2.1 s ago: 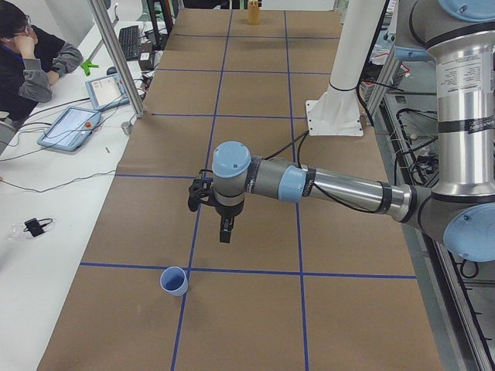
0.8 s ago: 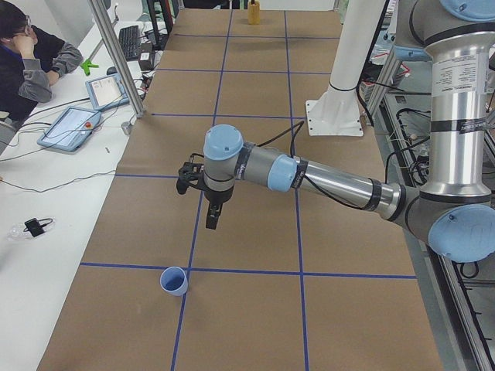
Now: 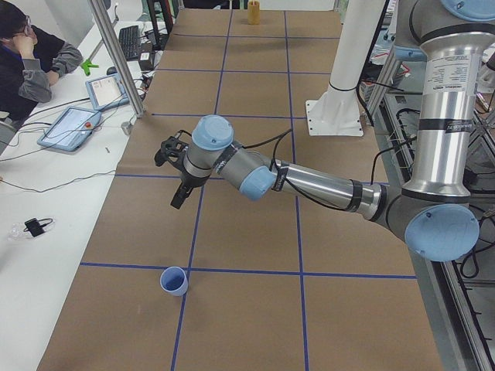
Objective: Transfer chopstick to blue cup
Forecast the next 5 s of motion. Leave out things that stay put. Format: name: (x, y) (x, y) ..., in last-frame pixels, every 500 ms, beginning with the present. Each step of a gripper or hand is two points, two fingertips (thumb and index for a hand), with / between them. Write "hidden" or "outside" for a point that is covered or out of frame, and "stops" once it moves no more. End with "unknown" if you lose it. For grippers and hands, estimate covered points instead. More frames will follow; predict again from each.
blue cup: (174, 281) (174, 281) (174, 281) (174, 281) (174, 281) (174, 281) (177, 267) (187, 225) (199, 179) (220, 137) (241, 112)
hand on the left: (21, 37)/(28, 31) (21, 37)/(28, 31) (21, 37)/(28, 31) (45, 52)/(51, 48) (76, 71)/(82, 71) stops
hand on the right: (48, 76)/(47, 83) (48, 75)/(47, 83) (48, 75)/(48, 83) (55, 72)/(55, 79) (66, 68)/(67, 75) (71, 67)/(77, 73) stops
robot's left gripper: (181, 207)/(195, 184) (165, 222)/(182, 201) (149, 266)/(168, 245) (161, 277)/(179, 256) (171, 280)/(188, 260) (179, 276)/(190, 262) (185, 264)/(185, 263) (184, 219)/(184, 218) (200, 169)/(200, 168) (218, 130)/(218, 129) (242, 104)/(242, 104)

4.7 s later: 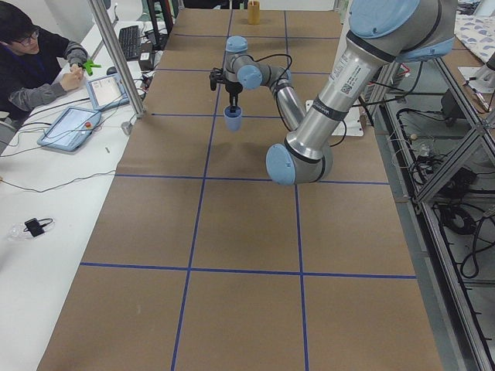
blue cup: (233, 118) (247, 106) (250, 105) stops
hand on the right: (73, 67)/(79, 74) (73, 67)/(79, 73) (86, 57)/(93, 60) (102, 45)/(109, 44) (117, 34)/(126, 29) (120, 32)/(128, 26) stops
robot's left gripper: (230, 117)/(230, 116) (247, 100)/(247, 99) (252, 102)/(251, 102) (254, 104)/(254, 102) (252, 98)/(253, 88) (233, 93)/(238, 82) (194, 127)/(208, 117) (182, 172)/(196, 157) (190, 217)/(205, 198) (195, 226)/(209, 206) (204, 225)/(217, 204)
robot's right gripper: (241, 6)/outside (241, 7)/(239, 0) (241, 7)/(240, 0) (241, 7)/(240, 0) (241, 7)/(240, 0) (241, 7)/(240, 0) (244, 8)/(243, 1) (249, 3)/outside outside stops

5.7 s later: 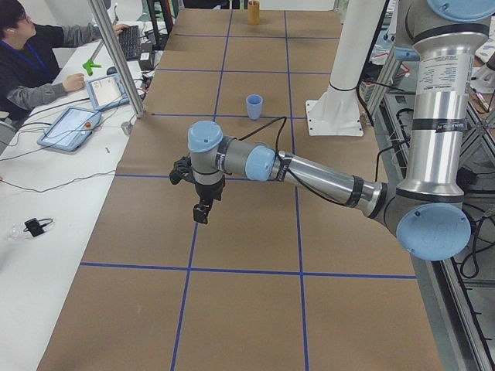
hand on the right: (120, 32)/(129, 26) (120, 32)/(129, 26) (120, 32)/(129, 26) (120, 31)/(129, 25) (120, 31)/(128, 25) (119, 30)/(128, 24) (105, 39)/(112, 36) (85, 51)/(91, 52) (65, 64)/(69, 69) (61, 68)/(65, 74) (65, 67)/(69, 73)
robot's left gripper: (205, 223)/(218, 201) (204, 222)/(217, 201) (204, 221)/(217, 200) (204, 221)/(217, 200) (204, 221)/(217, 200) (205, 223)/(218, 202) (205, 225)/(218, 203) (205, 225)/(218, 204) (212, 231)/(223, 209) (216, 250)/(228, 225) (223, 262)/(234, 236)
robot's right gripper: outside outside outside outside outside outside outside outside outside outside (212, 4)/(212, 4)

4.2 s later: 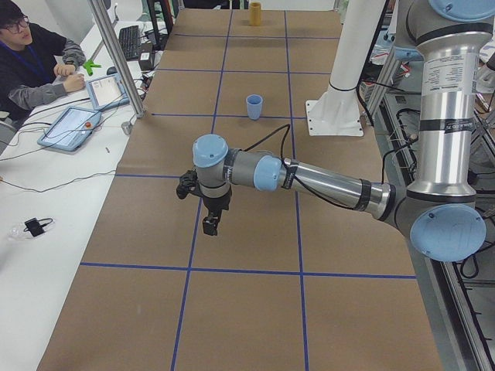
pink chopstick: hidden hidden hidden (228, 56) (235, 68) (242, 76) (246, 82) (247, 86) (248, 89) (248, 93) (247, 96)
hand on the right: (58, 68)/(62, 75) (62, 68)/(66, 74) (66, 67)/(71, 73) (69, 67)/(74, 72) stops
robot's left gripper: (215, 236)/(226, 213) (218, 256)/(230, 230) (225, 263)/(236, 237) (226, 264)/(236, 238) (229, 268)/(238, 241) (232, 272)/(242, 245) stops
robot's right gripper: outside outside (210, 15)/(211, 15) (218, 44)/(218, 44) (227, 59)/(227, 58) (230, 61)/(230, 60) (239, 73)/(239, 72) (241, 80)/(241, 79) (241, 84)/(241, 83) (242, 86)/(242, 83) (241, 82)/(240, 72)

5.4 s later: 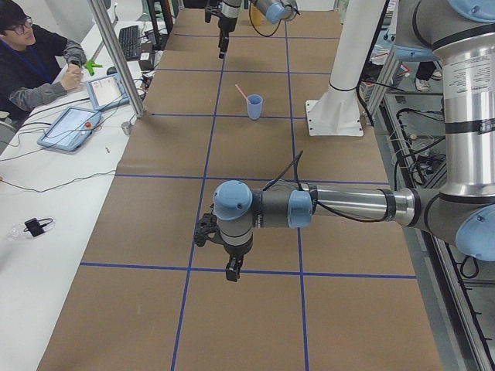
hand on the right: (70, 67)/(74, 72) (70, 67)/(74, 72) (70, 67)/(74, 72) (70, 67)/(74, 72) (70, 66)/(75, 71) (70, 66)/(75, 71) (67, 68)/(72, 75) (65, 71)/(70, 79) (66, 71)/(71, 78) (72, 68)/(78, 75) (81, 65)/(88, 71)
robot's right gripper: (222, 61)/(221, 51) (209, 51)/(206, 42) (218, 38)/(215, 30) (239, 24)/(237, 16) (248, 10)/(246, 2) (252, 7)/outside (257, 10)/(255, 3) (257, 10)/(254, 3) (257, 10)/(255, 3) (258, 11)/(255, 5) (260, 12)/(258, 6)

